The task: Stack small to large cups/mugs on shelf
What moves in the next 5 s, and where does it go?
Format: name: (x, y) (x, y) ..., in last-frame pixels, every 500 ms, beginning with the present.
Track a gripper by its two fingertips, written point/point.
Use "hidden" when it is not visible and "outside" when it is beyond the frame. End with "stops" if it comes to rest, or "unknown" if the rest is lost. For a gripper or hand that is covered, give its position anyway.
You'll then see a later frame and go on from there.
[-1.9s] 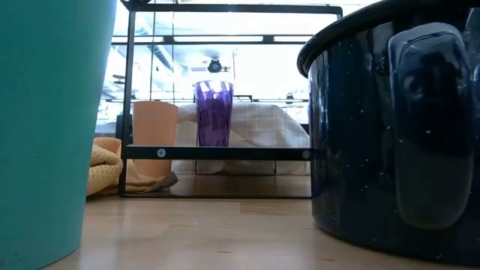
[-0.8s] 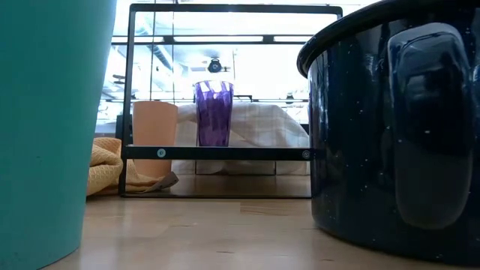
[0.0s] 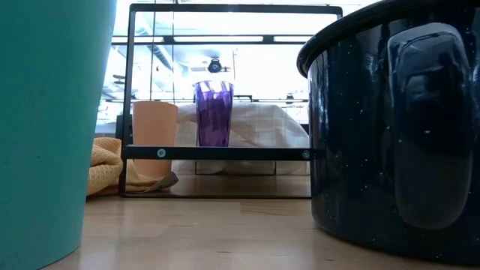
green plastic cup: (47, 127) (47, 127) (47, 127) (47, 127) (37, 112) (27, 96) hidden hidden hidden hidden hidden
robot's left gripper: outside outside (36, 12)/outside (44, 17)/outside (52, 10)/outside outside outside outside outside outside (208, 4)/(209, 4)

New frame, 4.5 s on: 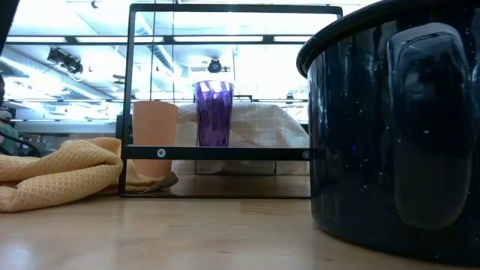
green plastic cup: hidden hidden hidden (213, 46) (185, 52) (191, 51) (199, 69) (204, 85) (203, 97) (208, 97) (211, 98)
robot's left gripper: outside (208, 4)/(209, 4) (217, 29)/(218, 29) (210, 36)/(210, 35) (162, 44)/(163, 43) (178, 39)/(179, 39) (198, 50)/(198, 50) (198, 68)/(198, 68) (193, 80)/(193, 80) (197, 82)/(197, 81) (198, 80)/(199, 80)

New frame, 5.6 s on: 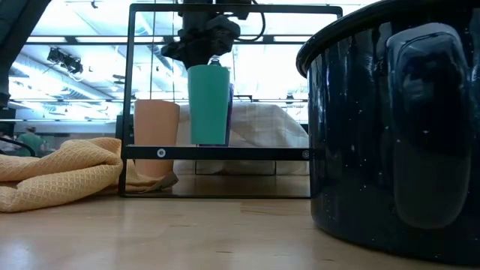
robot's left gripper: (197, 86)/(197, 86) (196, 86)/(196, 86) (196, 85)/(196, 85) (190, 97)/(190, 97) (200, 94)/(200, 94) (199, 95)/(200, 94) (198, 95)/(201, 94) (195, 96)/(206, 92) (188, 89)/(202, 84) (211, 36)/(223, 24) outside

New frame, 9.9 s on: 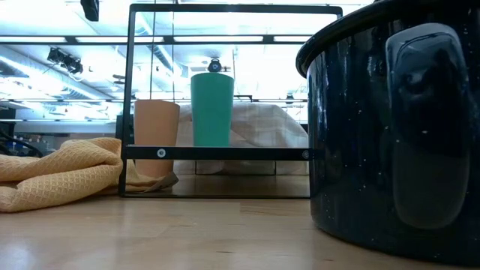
robot's right gripper: outside outside (393, 13)/(386, 19) (409, 27)/(376, 54) (423, 80)/(382, 94) (441, 119)/(395, 127) (408, 130)/(376, 133) (390, 129)/(386, 130) (374, 119)/(371, 119) (379, 104)/(377, 104) (356, 72)/(354, 72)

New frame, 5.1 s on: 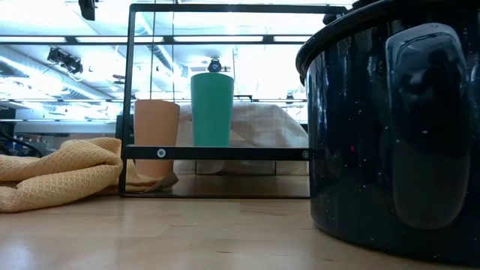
dark blue enamel mug with sticker: (339, 106) (309, 56) (303, 57) (297, 58) (279, 76) (249, 69) (220, 66) (211, 62) (204, 62) (202, 71) (201, 81)
robot's right gripper: (352, 65)/(350, 66) (321, 33)/(319, 33) (311, 34)/(309, 34) (324, 28)/(322, 28) (306, 54)/(303, 53) (279, 55)/(277, 55) (237, 50)/(235, 50) (235, 41)/(233, 40) (227, 38)/(225, 38) (222, 53)/(220, 53) (226, 62)/(224, 62)

